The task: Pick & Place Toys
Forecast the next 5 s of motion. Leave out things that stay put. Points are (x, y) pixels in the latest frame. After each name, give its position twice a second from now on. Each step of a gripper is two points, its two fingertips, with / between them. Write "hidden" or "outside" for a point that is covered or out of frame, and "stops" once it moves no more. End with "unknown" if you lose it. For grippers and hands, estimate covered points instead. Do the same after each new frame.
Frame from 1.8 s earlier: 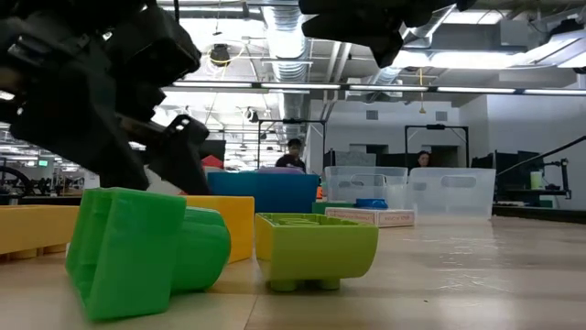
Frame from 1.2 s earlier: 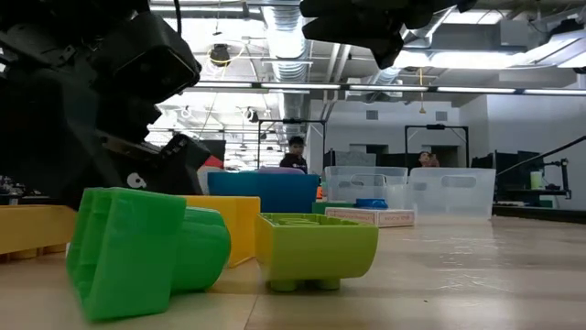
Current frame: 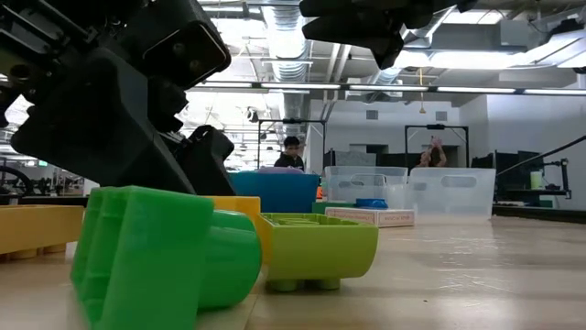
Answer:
small yellow block: (224, 235) (229, 227) (254, 155) (240, 112) (211, 119) (193, 154) hidden hidden hidden hidden hidden
robot's left gripper: (237, 215)/(188, 202) (218, 228)/(189, 225) (259, 166)/(248, 158) (241, 100)/(245, 100) (202, 122)/(209, 125) (191, 147)/(200, 153) (207, 147)/(221, 147) (250, 95)/(247, 68) (229, 36)/outside (253, 93)/(168, 30) (192, 186)/(14, 146)
robot's right gripper: (303, 12)/(304, 33) (303, 12)/(304, 33) (303, 11)/(304, 32) (300, 8)/(302, 29) (304, 18)/(305, 38) (273, 62)/(279, 82) (338, 39)/(344, 54) (406, 67)/(414, 76) (385, 86)/(395, 94) (368, 50)/(379, 60) (367, 47)/(378, 59)

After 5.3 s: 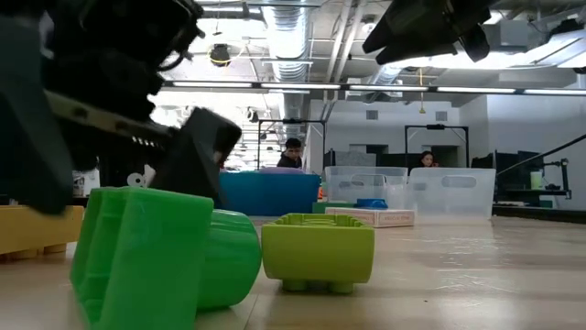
green block with large studs: (161, 260) (177, 265) (114, 268) (167, 172) (249, 89) (209, 98) (200, 113) (186, 166) (183, 179) stops
lime curved block: (318, 251) (355, 252) (367, 253) stops
robot's left gripper: (209, 207)/(60, 186) (255, 260)/(111, 266) (220, 264)/(173, 266) (249, 192)/(247, 191) (257, 90)/(256, 90) (205, 89)/(205, 89) (192, 112)/(192, 112) (189, 118)/(194, 120) (204, 132)/(209, 128) (203, 114)/(201, 99) (192, 103)/(185, 85)
robot's right gripper: (365, 50)/(376, 61) (366, 52)/(377, 62) (369, 62)/(380, 72) (369, 62)/(380, 72) (368, 61)/(379, 71) (367, 60)/(378, 70) (367, 60)/(378, 70) (367, 60)/(378, 70) (367, 60)/(378, 70) (368, 65)/(378, 74) (365, 79)/(370, 88)

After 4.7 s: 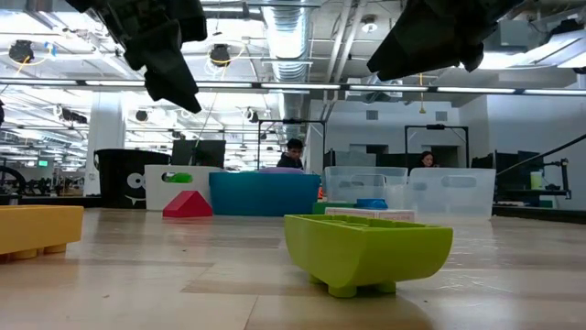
yellow eight-stud brick: (29, 231) (29, 231) (29, 231) (29, 231) (29, 231) (29, 231) (27, 233) (29, 235) (27, 236) (14, 237) (28, 200)
robot's left gripper: (199, 111)/(197, 95) (187, 91)/(178, 68) (166, 123)/(156, 96) (114, 110)/(73, 69) (86, 131)/(1, 83) (89, 142)/outside (80, 185)/outside (111, 197)/outside (77, 215)/outside (62, 229)/outside (40, 227)/outside
robot's right gripper: (370, 69)/(378, 78) (338, 95)/(344, 101) (323, 95)/(330, 104) (322, 95)/(329, 103) (318, 88)/(325, 97) stops

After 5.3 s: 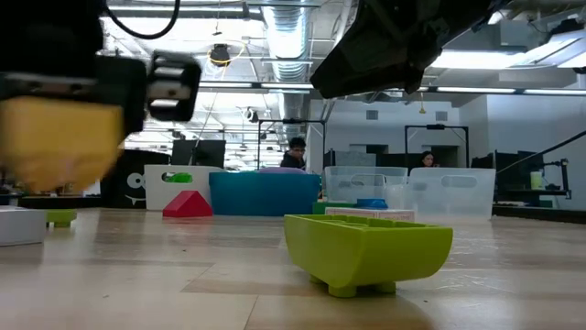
yellow eight-stud brick: (59, 143) (223, 83) (205, 72) (212, 92) (211, 21) (231, 30) (232, 29) (228, 30) (231, 30) (239, 20) (242, 9)
robot's left gripper: (98, 164)/(28, 169) (218, 92)/(203, 96) (195, 76)/(199, 80) (204, 101)/(204, 96) (207, 39)/(197, 20) (227, 40)/(220, 23) (225, 50)/(215, 27) (220, 49)/(209, 24) (224, 52)/(215, 27) (234, 28)/outside (235, 28)/outside
robot's right gripper: (314, 84)/(321, 94) (314, 84)/(321, 93) (309, 75)/(316, 86) (308, 74)/(316, 85) (308, 74)/(316, 86) (321, 64)/(330, 69) (295, 68)/(302, 64) (272, 69)/(280, 63) (253, 23)/(261, 21) (252, 20)/(259, 18) (248, 6)/(257, 8)

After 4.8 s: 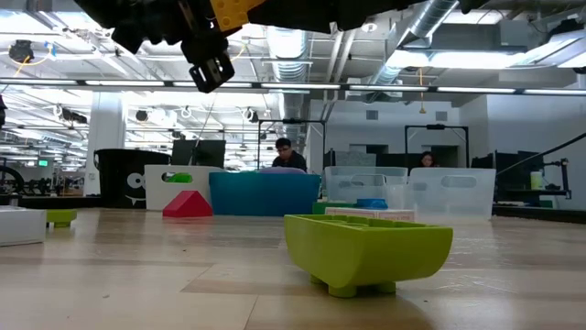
yellow eight-stud brick: (240, 7) (245, 11) (248, 21) (251, 30) (294, 82) (336, 133) (351, 165) (347, 184) (342, 204) stops
robot's left gripper: (235, 24)/outside (236, 29)/outside (247, 23)/outside (253, 23)/outside (227, 20)/outside (225, 31)/outside (222, 38)/(214, 0) (222, 38)/(214, 0) (228, 61)/(217, 20) (271, 118)/(266, 90) (268, 64)/(268, 46)
robot's right gripper: (251, 17)/(258, 17) (248, 4)/(256, 7) (251, 3)/(254, 4) (258, 26)/(261, 25) (338, 72)/(345, 71) (347, 146)/(355, 145) (345, 150)/(356, 149) (335, 137)/(353, 137) (343, 111)/(363, 113) (344, 120)/(359, 123) (341, 144)/(341, 144)

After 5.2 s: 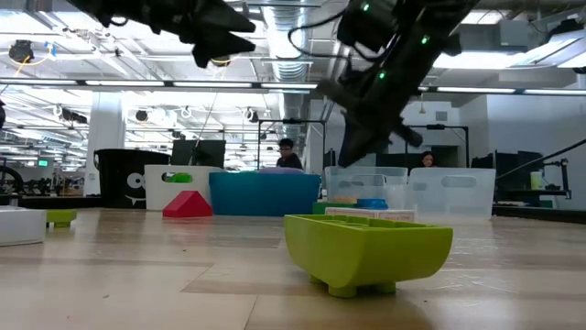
robot's left gripper: (255, 47)/(255, 30) (241, 53)/(240, 38) (237, 60)/(236, 47) (237, 60)/(236, 47) (237, 60)/(236, 47) (237, 54)/(235, 39) (237, 52)/(235, 38) (240, 46)/(238, 31) stops
robot's right gripper: (339, 165)/(339, 165) (334, 201)/(334, 201) (329, 197)/(329, 197) (341, 195)/(341, 195) (347, 199)/(347, 199) (348, 200)/(348, 200) (348, 204)/(348, 204) (339, 198)/(339, 198) (339, 191)/(339, 191) stops

